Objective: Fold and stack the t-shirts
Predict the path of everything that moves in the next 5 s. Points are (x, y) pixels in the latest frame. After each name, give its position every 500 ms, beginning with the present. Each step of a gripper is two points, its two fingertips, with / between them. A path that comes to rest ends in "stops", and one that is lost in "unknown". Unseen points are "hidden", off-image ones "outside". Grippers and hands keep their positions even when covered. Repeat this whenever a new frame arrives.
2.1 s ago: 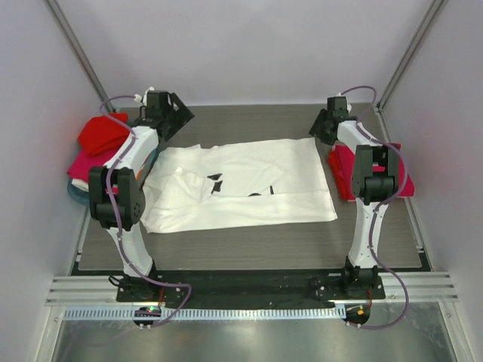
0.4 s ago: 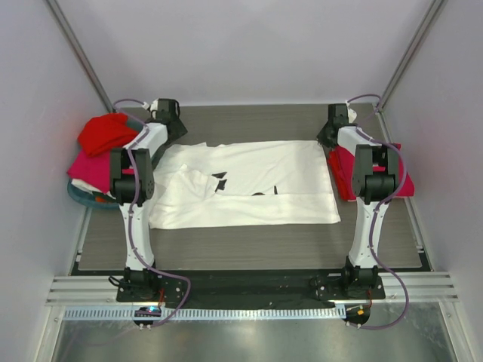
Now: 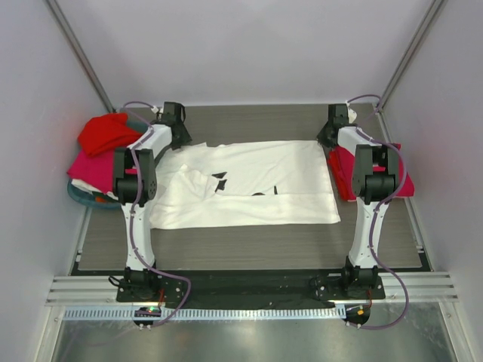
white t-shirt: (243, 186) (243, 186) (243, 184) (242, 185) (242, 190) (241, 195) stops
robot's left gripper: (181, 146)/(188, 143) (183, 148)/(183, 148) (177, 131)/(177, 131) (179, 143)/(179, 143) (175, 158)/(175, 158) (170, 175)/(170, 175) (164, 186)/(170, 182) (159, 181)/(176, 171) (153, 185)/(167, 174) (156, 190)/(169, 180) (156, 190)/(169, 181)
robot's right gripper: (320, 142)/(320, 143) (323, 144)/(323, 144) (324, 142)/(325, 142) (325, 144)/(326, 144) (330, 155)/(330, 155) (336, 165)/(336, 165) (336, 174)/(345, 186) (300, 160)/(308, 166) (232, 161)/(238, 165) (212, 166)/(218, 170) (208, 167)/(211, 170)

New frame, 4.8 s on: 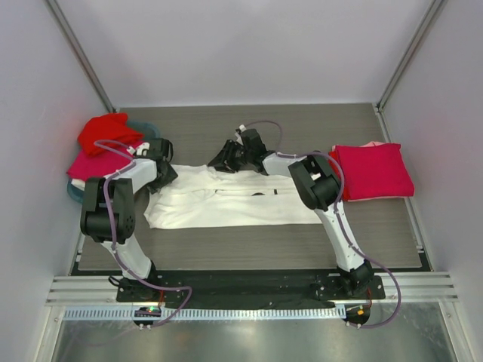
robot's left gripper: (156, 190)/(169, 181) (156, 190)/(168, 181) (153, 192)/(166, 182) (147, 184)/(162, 171) (155, 193)/(170, 180) (157, 181)/(171, 170) (164, 180)/(174, 172) (163, 181)/(172, 172) (162, 181)/(171, 173) (160, 183)/(170, 175) (157, 182)/(167, 174)
robot's right gripper: (208, 166)/(213, 170) (206, 167)/(206, 167) (209, 174)/(209, 174) (214, 191)/(214, 191) (214, 210)/(222, 211) (197, 179)/(207, 180) (194, 182)/(203, 183) (195, 185)/(196, 186) (197, 203)/(197, 203) (191, 221)/(191, 221) (191, 216)/(201, 215)

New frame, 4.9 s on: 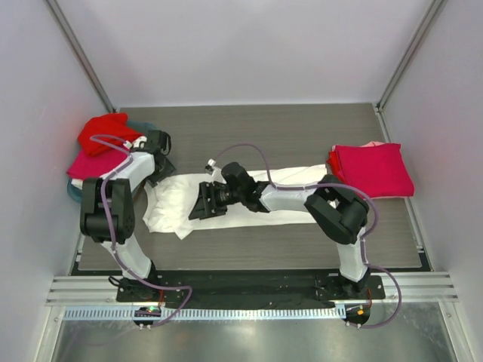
robot's left gripper: (157, 183)/(168, 175) (161, 195)/(174, 185) (175, 221)/(186, 211) (176, 223)/(188, 212) (174, 221)/(186, 211) (167, 221)/(179, 211) (201, 181)/(214, 174) (226, 180)/(238, 174) (232, 179)/(242, 174) stops
robot's right gripper: (190, 218)/(200, 217) (215, 212)/(221, 213) (216, 219)/(221, 220) (215, 219)/(215, 220) (222, 219)/(222, 219) (237, 205)/(243, 208) (259, 182)/(259, 182) (257, 185)/(257, 185) (259, 195)/(259, 195) (252, 180)/(252, 180) (247, 199)/(247, 199)

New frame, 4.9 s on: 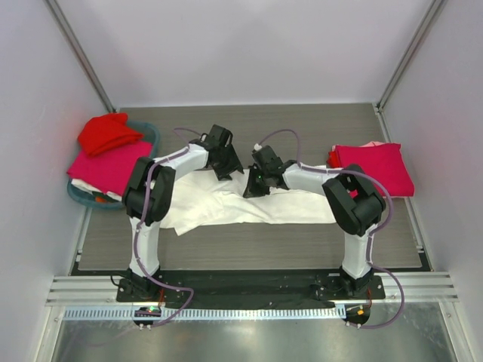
robot's left gripper: (231, 179)/(242, 173) (232, 178)/(242, 172) (231, 178)/(242, 172) (231, 178)/(242, 171) (231, 178)/(241, 171) (229, 179)/(240, 172) (228, 179)/(240, 173) (212, 184)/(227, 178) (181, 189)/(181, 189) (176, 182)/(176, 182) (216, 136)/(216, 136)
robot's right gripper: (245, 196)/(246, 196) (268, 182)/(268, 182) (281, 196)/(281, 196) (305, 184)/(305, 184) (317, 199)/(317, 199) (315, 180)/(315, 180) (321, 196)/(321, 196) (317, 187)/(317, 187) (316, 192)/(316, 192) (315, 197)/(315, 197) (265, 255)/(266, 255)

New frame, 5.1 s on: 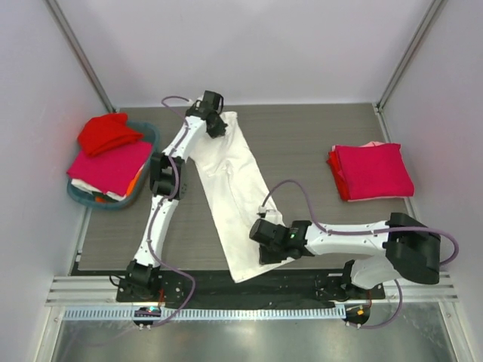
white t-shirt: (238, 198) (250, 190) (251, 191) (251, 191) (252, 194) (254, 203) (253, 210) (252, 210) (252, 210) (252, 210) (249, 191)
robot's left gripper: (224, 135)/(224, 135) (251, 126)/(251, 126) (242, 130)/(247, 126) (265, 220)/(270, 220) (276, 238)/(279, 238) (281, 260)/(284, 259) (266, 267)/(274, 265) (248, 206)/(259, 202) (208, 184)/(220, 174) (218, 172)/(224, 166) (224, 141)/(226, 138)
robot's right gripper: (262, 260)/(262, 260) (270, 201)/(281, 204) (284, 153)/(287, 154) (267, 147)/(267, 147) (264, 143)/(264, 143) (265, 125)/(265, 125) (267, 117)/(271, 123) (275, 123)/(280, 129) (272, 144)/(277, 150) (269, 148)/(270, 148) (269, 127)/(272, 131)

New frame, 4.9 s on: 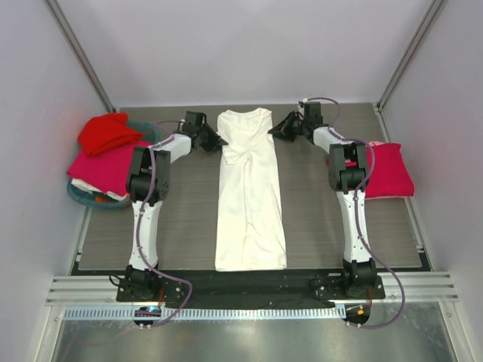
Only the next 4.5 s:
robot's left gripper: (225, 146)/(226, 144) (209, 158)/(219, 148) (200, 210)/(210, 202) (210, 238)/(221, 232) (226, 204)/(237, 199) (233, 180)/(242, 173) (238, 176)/(247, 170) stops
robot's right gripper: (270, 133)/(270, 134) (274, 136)/(282, 145) (273, 207)/(283, 210) (262, 244)/(271, 243) (261, 246)/(265, 245) (240, 247)/(250, 246) (241, 253)/(248, 252) (246, 258)/(246, 258) (232, 251)/(241, 249) (239, 249)/(243, 248)

